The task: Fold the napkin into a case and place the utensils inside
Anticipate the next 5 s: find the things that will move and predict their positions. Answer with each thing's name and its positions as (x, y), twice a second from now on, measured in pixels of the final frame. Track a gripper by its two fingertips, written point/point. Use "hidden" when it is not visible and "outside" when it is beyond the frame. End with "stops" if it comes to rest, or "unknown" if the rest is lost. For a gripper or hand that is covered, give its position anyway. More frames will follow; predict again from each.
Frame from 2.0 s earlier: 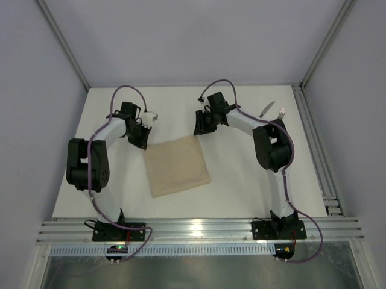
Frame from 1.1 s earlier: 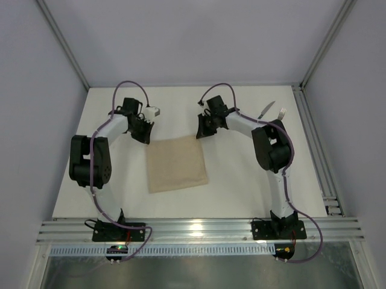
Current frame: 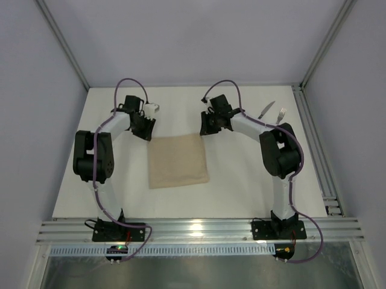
robot's left gripper: (147, 138)/(151, 140) (147, 138)/(150, 139) (148, 142)/(150, 143) (147, 142)/(150, 143) (146, 141)/(150, 142) (141, 141)/(145, 143) (141, 145)/(145, 147) (142, 146)/(146, 147) (142, 145)/(146, 146) (132, 139)/(138, 142) (154, 175)/(158, 187)
robot's right gripper: (201, 135)/(202, 134) (195, 137)/(198, 136) (196, 138)/(197, 138) (196, 138)/(196, 138) (194, 139)/(194, 139) (176, 158)/(176, 158) (158, 173)/(158, 173) (158, 179)/(158, 179) (152, 181)/(155, 179) (190, 157)/(195, 156) (203, 166)/(209, 166)

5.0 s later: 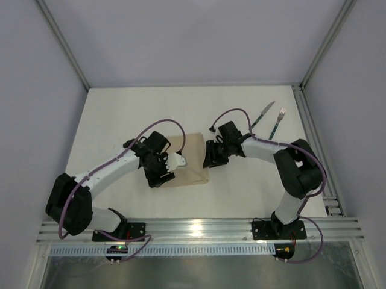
robot's left gripper: (156, 174)/(159, 186) (159, 178)/(160, 188) (158, 181)/(159, 187) (158, 184)/(158, 185) (154, 183)/(154, 183) (153, 184)/(153, 185) (154, 178)/(155, 185) (154, 179)/(156, 186) (154, 179)/(156, 187) (155, 177)/(158, 187) (165, 171)/(167, 185)
robot's right gripper: (203, 166)/(209, 166) (203, 166)/(207, 166) (204, 167)/(205, 167) (205, 167)/(205, 167) (205, 166)/(205, 166) (203, 166)/(207, 166) (206, 177)/(214, 175) (202, 181)/(209, 178) (199, 181)/(205, 178) (201, 181)/(202, 180) (202, 180)/(202, 180)

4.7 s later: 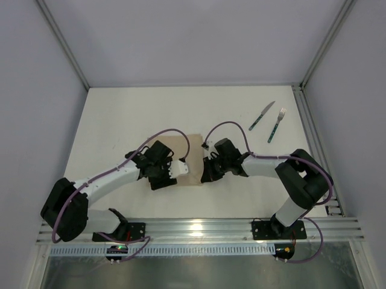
robot's left gripper: (159, 173)/(162, 186) (166, 172)/(168, 186) (168, 173)/(169, 185) (170, 179)/(170, 179) (172, 176)/(172, 176) (172, 177)/(172, 177) (171, 178)/(171, 178) (171, 179)/(171, 181) (161, 173)/(165, 185) (158, 171)/(164, 190) (164, 171)/(167, 192)
robot's right gripper: (202, 181)/(202, 181) (203, 181)/(203, 181) (203, 182)/(203, 182) (204, 178)/(208, 177) (208, 174)/(215, 164) (197, 188)/(201, 174) (195, 185)/(198, 174) (198, 178)/(198, 178) (193, 183)/(193, 183) stops

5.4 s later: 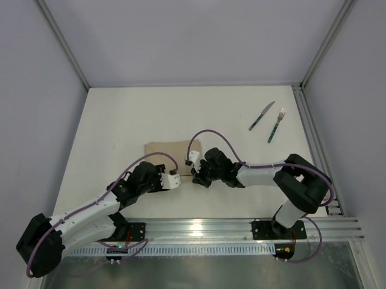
beige cloth napkin: (173, 163) (173, 163) (174, 163) (168, 166) (162, 170) (156, 174) (164, 163) (171, 156) (172, 155) (173, 154) (174, 159)
robot's left gripper: (156, 169)/(159, 180) (152, 177)/(153, 181) (151, 175)/(151, 175) (142, 161)/(142, 161) (121, 157)/(121, 157) (132, 153)/(132, 153) (158, 131)/(158, 131) (167, 126)/(169, 132) (146, 120)/(158, 131) (139, 144)/(150, 151) (146, 153)/(146, 153)
robot's right gripper: (193, 181)/(193, 181) (193, 181)/(193, 181) (194, 180)/(194, 180) (190, 168)/(190, 168) (172, 178)/(172, 178) (178, 175)/(178, 175) (192, 155)/(192, 155) (197, 153)/(197, 153) (199, 152)/(199, 152) (199, 152)/(199, 152) (201, 154)/(201, 154)

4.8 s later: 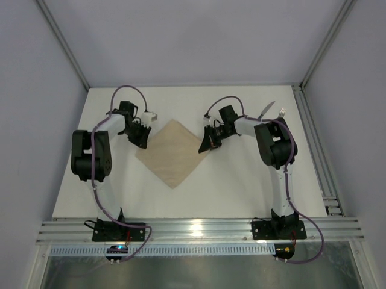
beige cloth napkin: (173, 154) (175, 165) (176, 169) (176, 169) (176, 169) (176, 169) (176, 167) (177, 166) (175, 167) stops
robot's left gripper: (145, 147)/(146, 148) (146, 166)/(146, 167) (140, 166)/(145, 169) (143, 168)/(145, 168) (143, 169)/(145, 169) (143, 169)/(143, 169) (143, 171)/(143, 171) (143, 171)/(144, 171) (140, 172)/(140, 172) stops
robot's right gripper: (200, 152)/(200, 152) (203, 155)/(211, 155) (174, 125)/(182, 122) (165, 134)/(171, 133) (162, 134)/(167, 133) (164, 136)/(164, 136) (163, 132)/(163, 132) (165, 131)/(168, 131) (162, 137)/(167, 136) (163, 136)/(168, 134) (156, 138)/(162, 136)

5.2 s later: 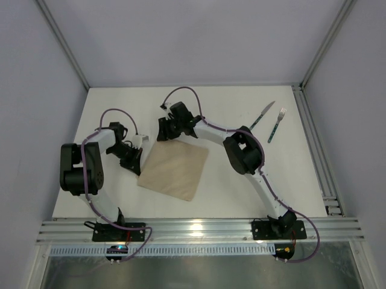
robot's left gripper: (140, 174)/(140, 174) (140, 175)/(140, 175) (141, 175)/(141, 175) (137, 172)/(140, 174) (131, 162)/(140, 166) (139, 173)/(146, 176) (145, 177)/(145, 177) (149, 176)/(149, 176) (149, 176)/(149, 176) (149, 175)/(149, 175) (144, 171)/(149, 173)
robot's right gripper: (158, 141)/(163, 139) (160, 139)/(160, 139) (158, 135)/(158, 135) (157, 135)/(161, 135) (166, 132)/(173, 130) (184, 163)/(191, 157) (177, 177)/(183, 164) (161, 196)/(164, 177) (156, 181)/(162, 165) (162, 175)/(163, 172) (161, 174)/(161, 174)

